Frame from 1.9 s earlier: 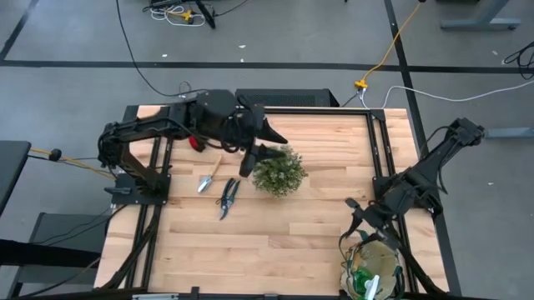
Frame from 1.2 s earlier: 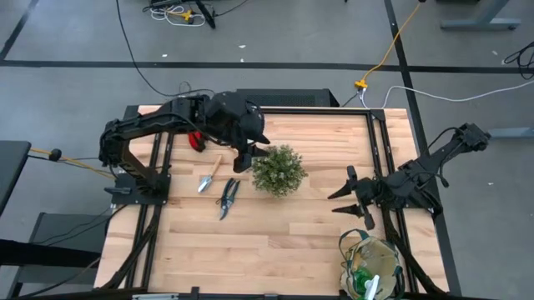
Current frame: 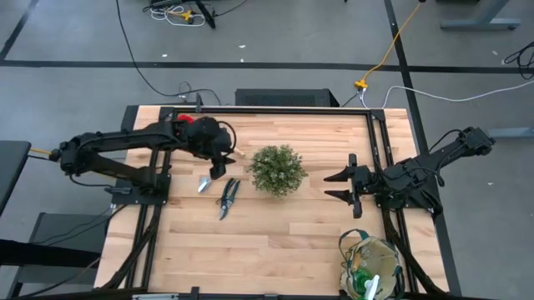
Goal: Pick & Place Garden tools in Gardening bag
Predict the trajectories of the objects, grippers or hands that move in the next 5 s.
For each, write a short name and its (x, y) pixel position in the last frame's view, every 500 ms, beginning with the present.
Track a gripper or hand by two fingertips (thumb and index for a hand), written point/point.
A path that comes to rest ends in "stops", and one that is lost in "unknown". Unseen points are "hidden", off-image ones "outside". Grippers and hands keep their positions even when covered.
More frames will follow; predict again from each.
robot's left gripper: (234, 152)/(235, 161) (232, 157)/(233, 166) (230, 154)/(232, 164) (224, 150)/(229, 163) (216, 147)/(222, 158) (209, 154)/(218, 163) (210, 157)/(220, 165) (212, 158)/(223, 165) (209, 165)/(219, 172) (209, 168)/(219, 174) (212, 169)/(217, 172)

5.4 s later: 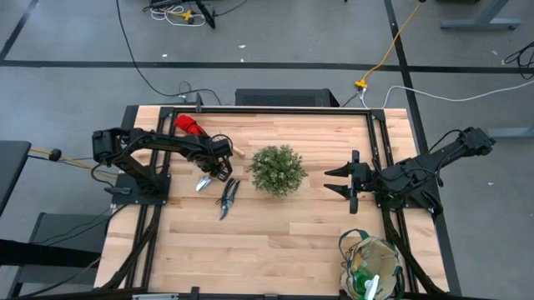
small trowel with wooden handle: (209, 175) (210, 174) (212, 170) (223, 155) (234, 136) (247, 134) (260, 137) (275, 142) (288, 151) (291, 155) (291, 155)
robot's left gripper: (213, 170)/(216, 172) (214, 172)/(217, 173) (215, 169)/(218, 171) (225, 157)/(228, 159) (238, 134)/(240, 137) (251, 129)/(252, 132) (264, 133)/(264, 137) (281, 139)/(281, 143) (293, 150)/(292, 154) stops
robot's right gripper: (324, 185)/(325, 173) (324, 184)/(325, 173) (324, 184)/(325, 173) (323, 183)/(324, 172) (324, 175)/(326, 162) (325, 175)/(325, 160) (324, 165)/(324, 151) (323, 155)/(324, 140) (312, 152)/(313, 138) (298, 151)/(299, 138) (290, 152)/(291, 138)

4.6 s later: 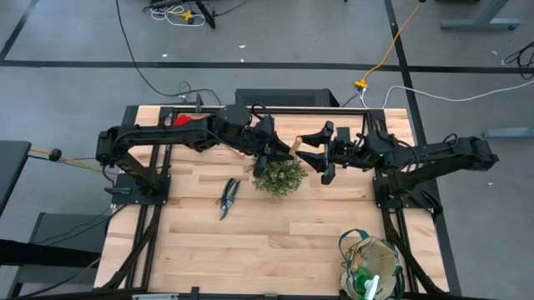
small trowel with wooden handle: (291, 155) (291, 155) (290, 155) (290, 156) (290, 156) (290, 156) (290, 158) (293, 157) (307, 157) (315, 168) (328, 194)
robot's left gripper: (294, 153)/(293, 157) (294, 153)/(293, 157) (293, 154)/(293, 158) (293, 154)/(292, 158) (293, 154)/(292, 159) (293, 153)/(292, 160) (293, 150)/(292, 161) (285, 148)/(283, 160) (272, 142)/(272, 150) (271, 144)/(271, 144) (271, 141)/(271, 141)
robot's right gripper: (295, 151)/(296, 138) (289, 152)/(290, 138) (289, 150)/(290, 141) (289, 148)/(289, 143) (289, 149)/(289, 145) (289, 151)/(289, 146) (289, 152)/(289, 147) (293, 152)/(293, 147) (306, 153)/(306, 148) (316, 165)/(315, 159) (322, 184)/(320, 179)

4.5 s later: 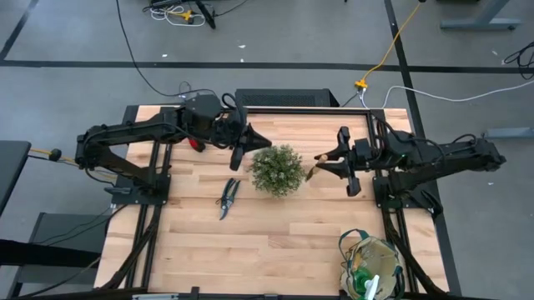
small trowel with wooden handle: (315, 168) (328, 194) (342, 220) (355, 246) (375, 259) (377, 262) (372, 265) (365, 268) stops
robot's right gripper: (316, 165)/(315, 159) (322, 184)/(320, 179) (341, 215)/(338, 211) (361, 243)/(357, 240) (383, 264)/(379, 262) (383, 261)/(379, 259) (378, 268)/(374, 266) (372, 273)/(368, 271) (372, 278)/(368, 276) (372, 276)/(367, 273) (368, 274)/(363, 271)

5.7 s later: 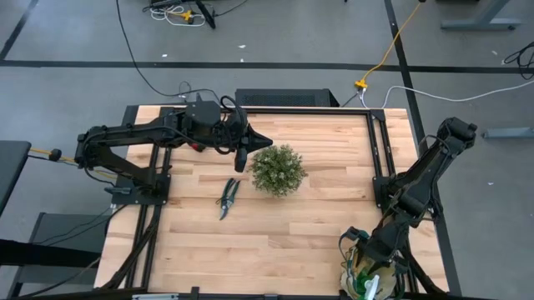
robot's left gripper: (272, 142)/(272, 143) (272, 142)/(272, 143) (272, 142)/(272, 143) (272, 142)/(272, 143) (272, 142)/(272, 143) (272, 142)/(272, 142) (263, 146)/(263, 146) (247, 149)/(247, 149) (245, 157)/(245, 157) (232, 155)/(232, 156) (231, 144)/(231, 144)
robot's right gripper: (368, 275)/(357, 267) (359, 257)/(351, 249) (349, 229)/(346, 225) (340, 208)/(340, 208) (331, 190)/(331, 190) (325, 168)/(325, 168) (325, 162)/(325, 162) (325, 162)/(325, 162) (322, 163)/(322, 163) stops

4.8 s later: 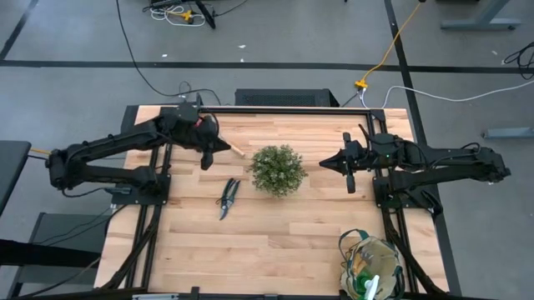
human hand: outside outside outside outside outside (204, 293)/(179, 298) (206, 293)/(179, 297) (207, 290)/(174, 292) (207, 289)/(174, 288) stops
robot's left gripper: (231, 147)/(231, 148) (234, 144)/(234, 144) (236, 133)/(237, 135) (234, 123)/(235, 131) (233, 132)/(233, 143) (237, 136)/(233, 147) (235, 141)/(231, 152) stops

